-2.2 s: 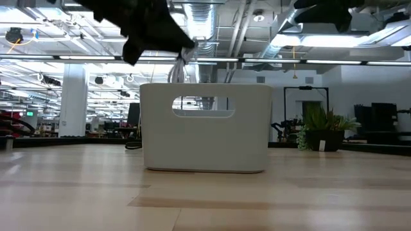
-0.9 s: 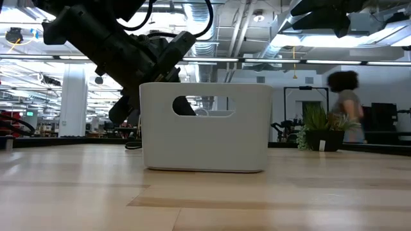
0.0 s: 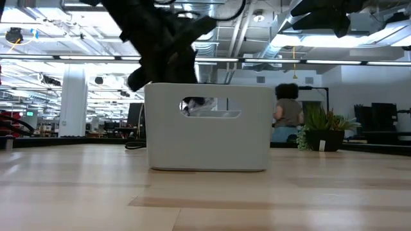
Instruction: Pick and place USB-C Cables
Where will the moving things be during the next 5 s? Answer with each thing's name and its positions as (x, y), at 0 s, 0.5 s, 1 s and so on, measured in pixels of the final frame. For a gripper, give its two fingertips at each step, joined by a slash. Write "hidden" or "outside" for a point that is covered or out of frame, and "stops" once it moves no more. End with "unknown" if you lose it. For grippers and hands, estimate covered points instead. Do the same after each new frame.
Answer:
white plastic basket: (209, 126) (201, 127) (196, 127) (196, 127) (196, 127) (191, 127) (174, 127) stops
white coiled cable: (198, 110) (200, 101) (195, 107) (195, 113) hidden hidden hidden hidden hidden hidden hidden
robot's left gripper: (196, 104)/(199, 103) (208, 95)/(207, 96) (196, 104)/(192, 106) (193, 112)/(189, 114) (196, 144)/(191, 146) (197, 148)/(187, 152) (201, 145)/(177, 155) (218, 128)/(191, 142) (216, 107)/(189, 119) (198, 24)/(189, 27) (148, 65)/(149, 65)
robot's right gripper: (291, 14)/(293, 28) (291, 15)/(293, 28) (292, 16)/(293, 29) (292, 20)/(294, 32) (290, 26)/(293, 37) (291, 28)/(294, 39) stops

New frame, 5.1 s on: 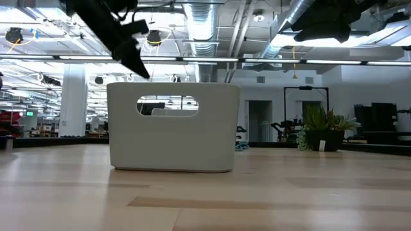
robot's left gripper: (146, 76)/(148, 77) (148, 114)/(149, 116) (146, 136)/(147, 140) (144, 142)/(145, 144) (171, 134)/(171, 134) (175, 106)/(175, 106) (148, 63)/(148, 63) (136, 62)/(139, 60) (128, 78)/(131, 77) stops
robot's right gripper: (291, 29)/(294, 40) (288, 39)/(292, 49) (279, 59)/(284, 67) (272, 65)/(278, 73) (257, 54)/(264, 64) (219, 75)/(227, 82) (173, 96)/(183, 100) (163, 127)/(177, 127) (163, 147)/(178, 143) (173, 149)/(179, 147) (169, 144)/(171, 144)

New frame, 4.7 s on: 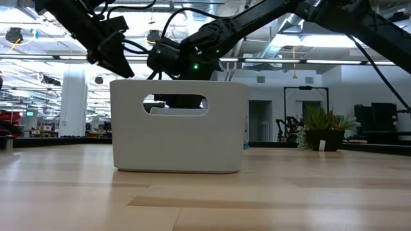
black coiled cable: hidden hidden hidden (215, 71) (224, 44) (217, 17) (213, 12) (209, 8) (205, 4) (200, 1) (197, 2)
robot's left gripper: (128, 77)/(132, 76) (128, 76)/(132, 75) (122, 61)/(126, 59) (118, 53)/(123, 50) (128, 43)/(131, 36) (138, 19)/(138, 9) (153, 22)/(153, 11) (174, 16)/(172, 4) (190, 11)/outside outside outside
robot's right gripper: (175, 148)/(177, 148) (161, 135)/(163, 135) (161, 108)/(162, 109) (212, 69)/(213, 70) (241, 37)/(242, 38) (220, 22)/(221, 24) (216, 12)/(217, 14) (213, 5)/(213, 8) (209, 5)/(209, 9) (208, 1)/(207, 4) (201, 4)/(201, 8)

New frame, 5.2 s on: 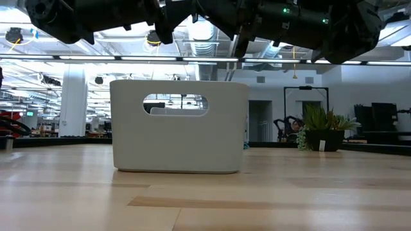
black coiled cable: (196, 3) (195, 5) (195, 7) (170, 6) (145, 4) (144, 17) (161, 28) (170, 39) (176, 47) (179, 58) (169, 82)
robot's left gripper: (203, 0)/outside outside outside (176, 2)/(176, 1) outside (144, 21)/(144, 20) (171, 28)/(171, 28) (172, 57)/(173, 56) (174, 94)/(175, 94) (182, 64)/(181, 65) (175, 92)/(174, 93)
robot's right gripper: (200, 5)/(200, 8) (199, 11)/(200, 15) (199, 10)/(200, 25) outside/(219, 3) outside/(251, 2) (260, 14)/(264, 22) (261, 19)/(266, 27) (264, 30)/(269, 37) (266, 34)/(270, 41) stops

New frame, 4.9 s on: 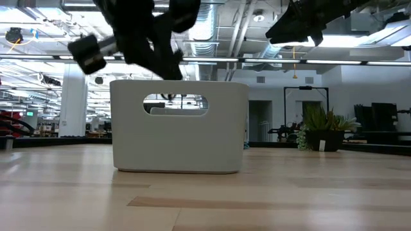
white plastic basket: (179, 126) (179, 126) (164, 126) (161, 126) stops
black coiled cable: (172, 76) (156, 109) hidden hidden hidden hidden hidden hidden hidden hidden hidden
robot's left gripper: (176, 80)/(176, 80) (162, 129)/(161, 129) (160, 142)/(159, 142) (160, 142)/(155, 143) (168, 138)/(155, 144) (212, 95)/(191, 108) (181, 12)/(164, 7) outside (138, 29)/(141, 20) (138, 38)/(140, 30) (139, 37)/(142, 28)
robot's right gripper: (266, 36)/(271, 42) (267, 40)/(272, 46) (267, 40)/(272, 46) (267, 40)/(272, 46) (267, 40)/(272, 46) (267, 39)/(272, 46) (265, 45)/(272, 54) (248, 79)/(257, 84) (237, 113)/(248, 116) (234, 141)/(245, 142) (240, 149)/(246, 150)

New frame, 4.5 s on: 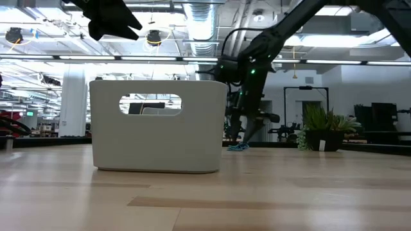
blue coiled cable: (238, 147) (241, 147) (245, 147) (244, 103) (270, 58) (270, 47) (230, 39) (189, 27) (179, 19) (176, 17) (176, 17)
robot's left gripper: (138, 38)/(140, 30) (139, 37)/(142, 28) (139, 37)/(142, 28) (139, 36)/(142, 28) (142, 31)/(145, 22) (144, 28)/(146, 19) (151, 20)/(153, 8) (161, 20)/(160, 7) (174, 16)/outside (178, 21)/outside (179, 17)/(178, 2)
robot's right gripper: (234, 141)/(245, 142) (240, 149)/(246, 150) (246, 148)/(247, 148) (239, 105)/(239, 105) (271, 55)/(271, 55) (275, 47)/(275, 47) (225, 31)/(225, 31) (188, 23)/(188, 23) (178, 15)/(178, 15) (176, 12)/(176, 12) (176, 9)/(176, 9)

